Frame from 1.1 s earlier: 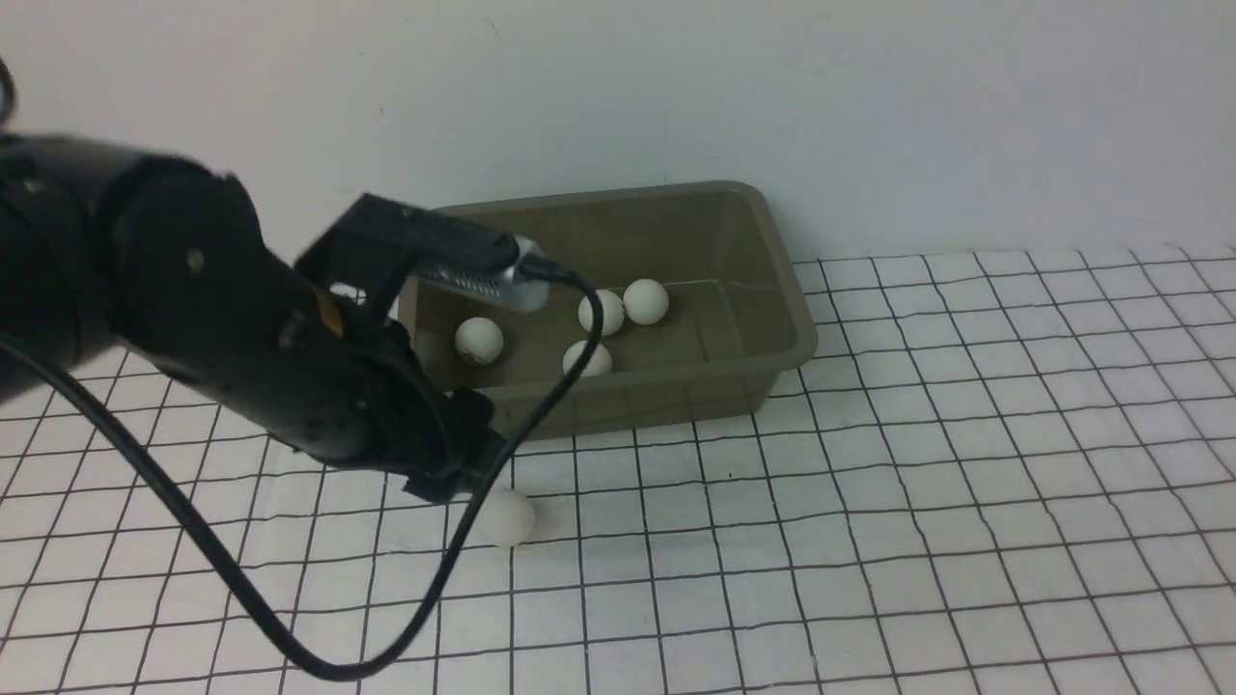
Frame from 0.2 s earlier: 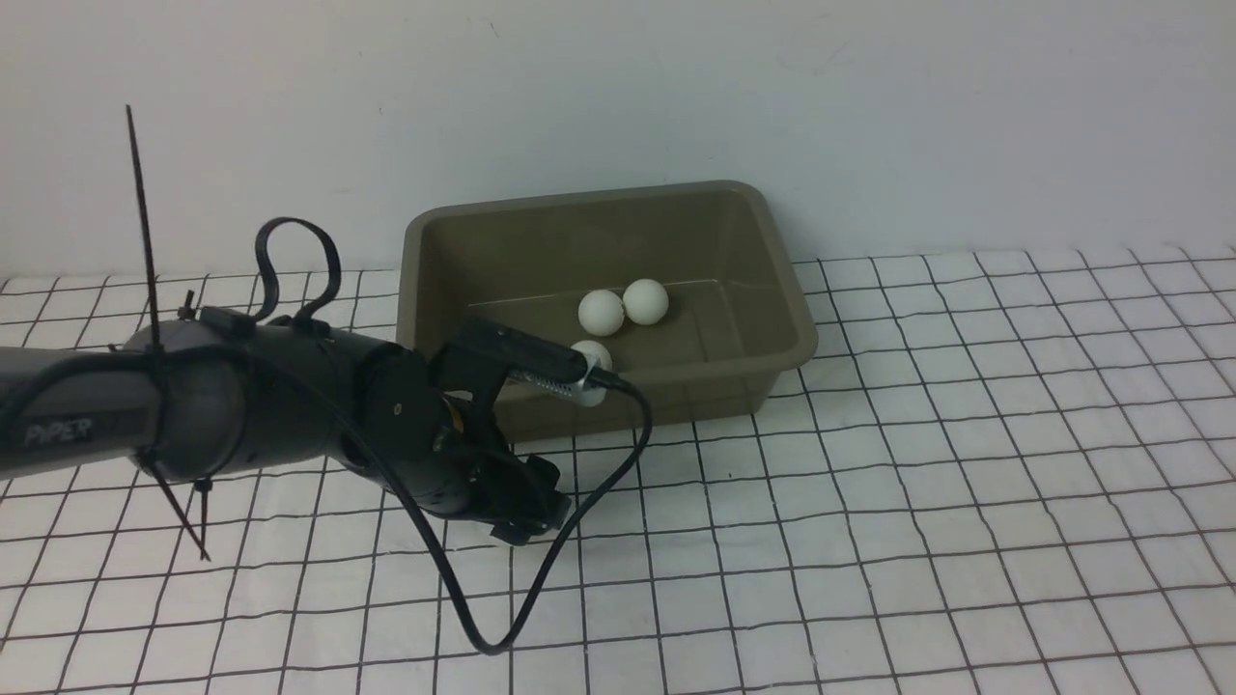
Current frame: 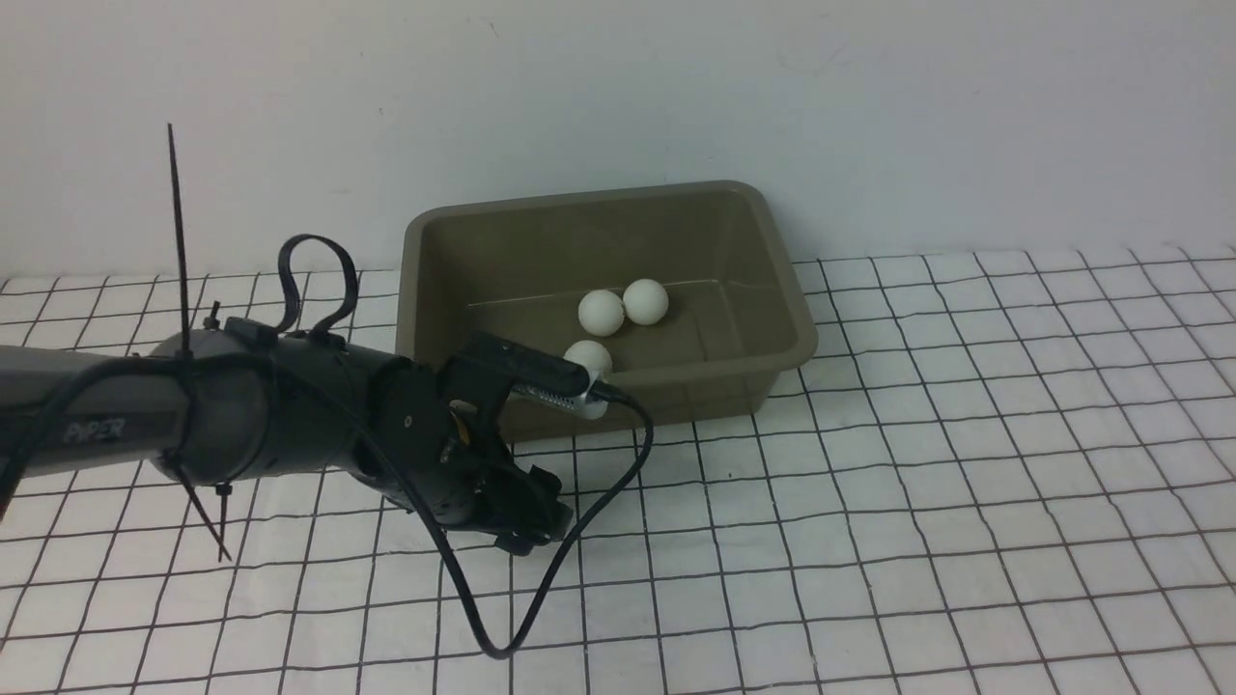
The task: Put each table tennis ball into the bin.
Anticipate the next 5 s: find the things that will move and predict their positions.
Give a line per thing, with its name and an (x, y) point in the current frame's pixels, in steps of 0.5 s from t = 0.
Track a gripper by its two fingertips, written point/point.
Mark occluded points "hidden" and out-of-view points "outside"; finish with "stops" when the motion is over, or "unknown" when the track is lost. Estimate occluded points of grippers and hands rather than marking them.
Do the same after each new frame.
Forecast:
robot's left gripper: (480, 498)/(547, 525) (489, 520)/(533, 537) (516, 209)/(567, 230) (566, 283)/(608, 303) (563, 307)/(611, 331) (436, 124)/(443, 127) (302, 273)/(302, 273) (210, 505)/(210, 505) outside outside outside

